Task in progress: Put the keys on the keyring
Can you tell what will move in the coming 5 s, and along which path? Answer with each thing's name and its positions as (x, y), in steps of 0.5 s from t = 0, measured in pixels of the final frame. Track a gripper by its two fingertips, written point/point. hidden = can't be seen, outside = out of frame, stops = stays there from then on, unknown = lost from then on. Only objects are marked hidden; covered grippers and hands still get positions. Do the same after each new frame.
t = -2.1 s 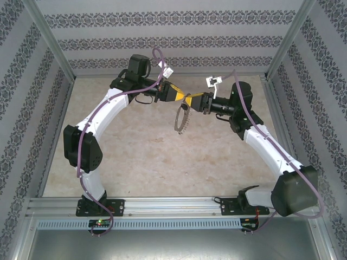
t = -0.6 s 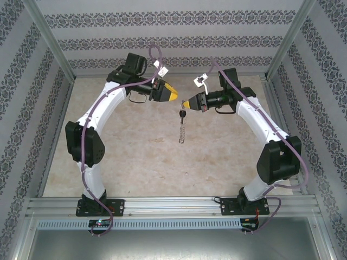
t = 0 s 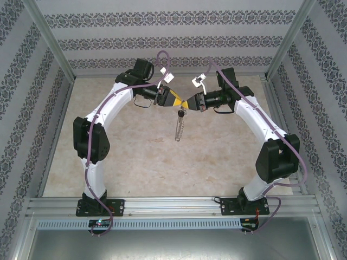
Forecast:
large metal keyring plate: (180, 122) (180, 121) (181, 119) (184, 109) (184, 106) (183, 104) stops
black-headed key: (181, 116) (181, 115) (182, 114) (184, 105) (185, 101) (184, 99) (184, 96) (182, 97) (184, 97) (186, 93) (192, 91)
robot's left gripper: (181, 102)/(181, 103) (181, 102)/(181, 103) (183, 103)/(183, 104) (184, 96)/(184, 97) (183, 84)/(183, 84) (183, 85)/(183, 85) (183, 86)/(183, 86) (183, 86)/(183, 86) (182, 85)/(182, 85) (182, 85)/(182, 86) (183, 88)/(183, 88)
robot's right gripper: (183, 105)/(183, 105) (183, 105)/(183, 105) (184, 104)/(184, 104) (193, 94)/(196, 92) (196, 97)/(201, 96) (183, 102)/(188, 98) (182, 98)/(185, 96) (182, 97)/(182, 97) (185, 96)/(186, 96) (185, 92)/(185, 92) (192, 90)/(192, 90)

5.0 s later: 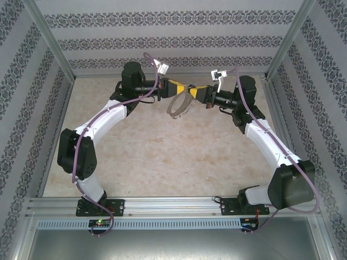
large metal keyring plate: (181, 103) (182, 102) (183, 109) (184, 112) (184, 110) (182, 108) (181, 106) (163, 115) (150, 124) (154, 129) (156, 130)
black-headed key: (192, 91) (190, 90) (192, 97) (193, 99) (191, 97) (187, 95) (183, 92) (174, 110) (168, 126) (172, 136) (174, 146)
robot's left gripper: (183, 88)/(183, 88) (183, 87)/(183, 87) (184, 93)/(184, 93) (185, 95)/(185, 95) (184, 94)/(184, 94) (178, 90)/(180, 92) (153, 82)/(158, 83) (144, 79)/(149, 80) (143, 82)/(148, 83) stops
robot's right gripper: (192, 91)/(192, 90) (189, 88)/(190, 88) (192, 96)/(193, 96) (195, 99)/(195, 98) (188, 93)/(188, 93) (188, 92)/(188, 92) (183, 92)/(183, 91) (158, 93)/(158, 93) (168, 124)/(168, 124) (173, 134)/(173, 134) (174, 146)/(176, 147)

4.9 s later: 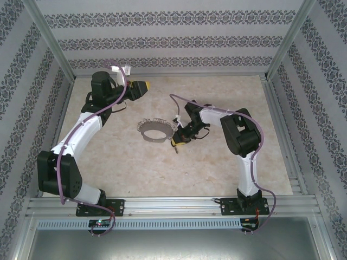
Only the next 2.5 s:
robot's left gripper: (143, 83)/(149, 84) (143, 84)/(151, 85) (131, 82)/(146, 84) (103, 109)/(124, 110) (100, 127)/(119, 127) (100, 123)/(119, 122)
robot's right gripper: (174, 144)/(175, 144) (175, 138)/(182, 139) (194, 107)/(209, 105) (222, 109)/(241, 111) (231, 113)/(250, 115) (225, 118)/(243, 118)

